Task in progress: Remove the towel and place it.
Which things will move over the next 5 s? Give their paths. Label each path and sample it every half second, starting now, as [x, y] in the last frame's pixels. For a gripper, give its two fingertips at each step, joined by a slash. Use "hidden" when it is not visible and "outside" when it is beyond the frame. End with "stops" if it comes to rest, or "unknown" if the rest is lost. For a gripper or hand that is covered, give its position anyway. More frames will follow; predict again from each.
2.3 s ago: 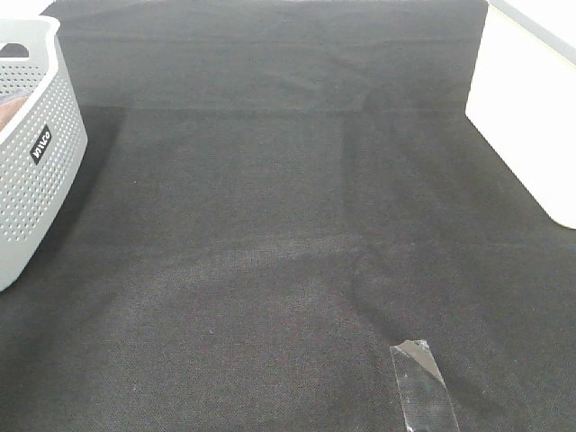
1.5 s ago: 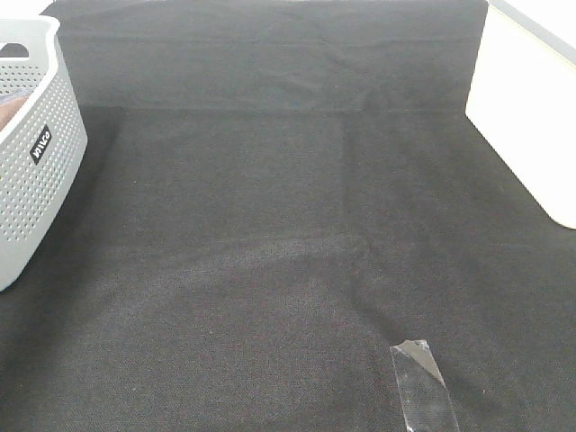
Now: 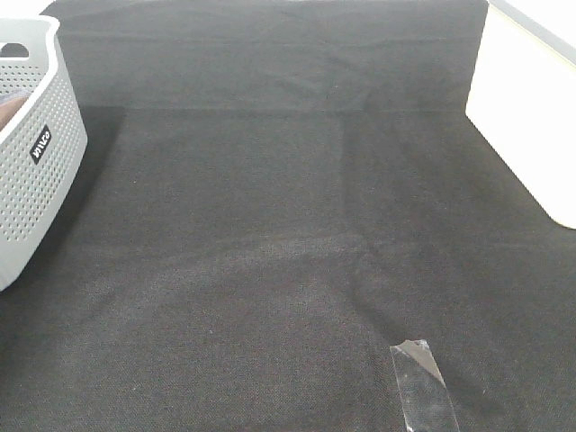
brown towel: [7, 112] [7, 112] [7, 112] [7, 112] [7, 112] [7, 112] [7, 112] [6, 98] [55, 72] [98, 70] [118, 71]
right gripper: outside outside outside outside outside outside outside [508, 227]/[549, 182] [447, 175]/[483, 137] [385, 113]/[416, 91] [315, 93]/[347, 72]

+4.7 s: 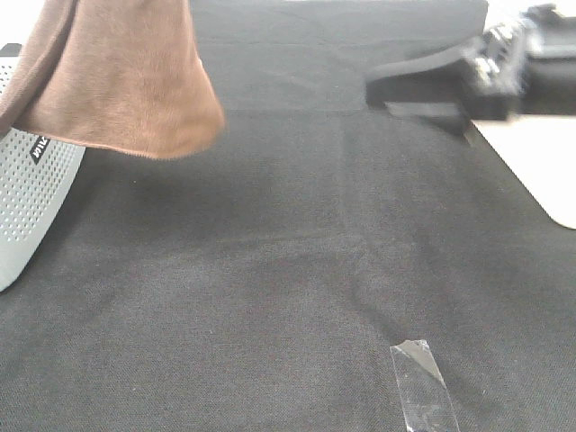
brown towel: [110, 72] [123, 70] [136, 68] [147, 70] [156, 78] [168, 88] [191, 88] [232, 89] [265, 89] [268, 81] [258, 77]
right gripper: [366, 92]/[396, 77] [289, 93]/[323, 69] [221, 104]/[258, 75] [195, 119]/[226, 95] [204, 118]/[219, 106] [223, 110]/[226, 105] [245, 103]/[245, 96] outside outside outside outside

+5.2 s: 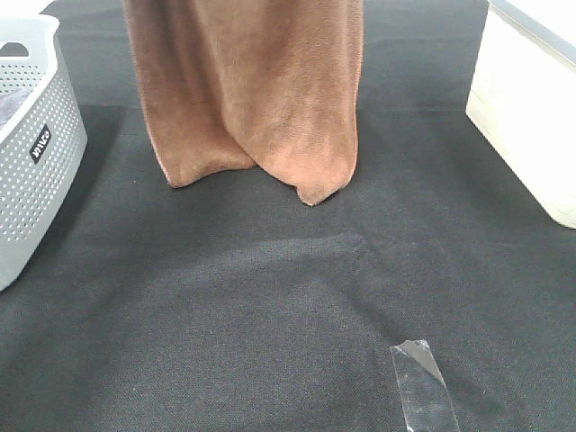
brown towel: [252, 77] [267, 62] [262, 42] [267, 51] [273, 62] [259, 64] [254, 65] [227, 72] [249, 107] [258, 181] [258, 255]
left gripper: outside outside outside outside outside outside outside outside [11, 79]/[16, 72] [7, 219]/[12, 211] [8, 353]/[13, 346]
right gripper: outside outside outside outside outside outside outside outside [432, 45]/[439, 50] [481, 157]/[488, 162] [498, 283]/[504, 289]

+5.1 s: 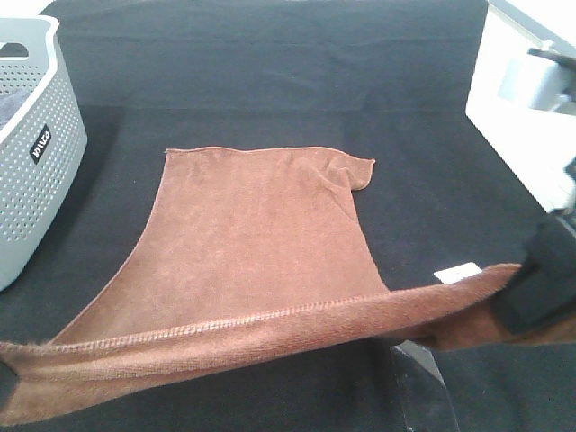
brown towel: [256, 274] [256, 289] [256, 307] [256, 319] [256, 316] stops
left gripper: [9, 385]/[14, 378] [28, 425]/[34, 419] outside outside outside outside outside outside outside outside [151, 430]/[171, 430]
right gripper: [497, 317]/[503, 322] [487, 319]/[493, 325] [506, 389]/[512, 395] outside outside outside outside outside outside outside [403, 288]/[470, 283]

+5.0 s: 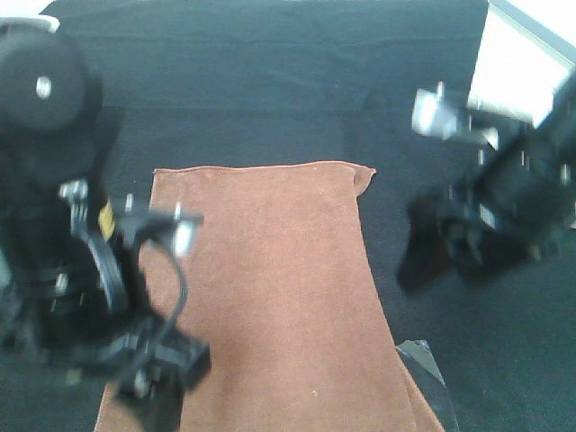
left gripper: [151, 430]/[171, 430] [110, 320]/[155, 319] [69, 209]/[138, 208] [117, 185]/[180, 182] [112, 195]/[169, 192] [120, 198]/[172, 194] [133, 200]/[182, 195] [134, 200]/[183, 195] [134, 200]/[183, 195] [136, 199]/[180, 195] [140, 199]/[177, 195]
right gripper: [403, 288]/[470, 283] [408, 221]/[469, 225] [412, 155]/[467, 167] [393, 136]/[441, 150] [369, 158]/[409, 173] [356, 174]/[393, 189] [348, 161]/[380, 176] [349, 163]/[381, 175] [350, 166]/[379, 174] [356, 169]/[376, 173] [358, 170]/[374, 172]

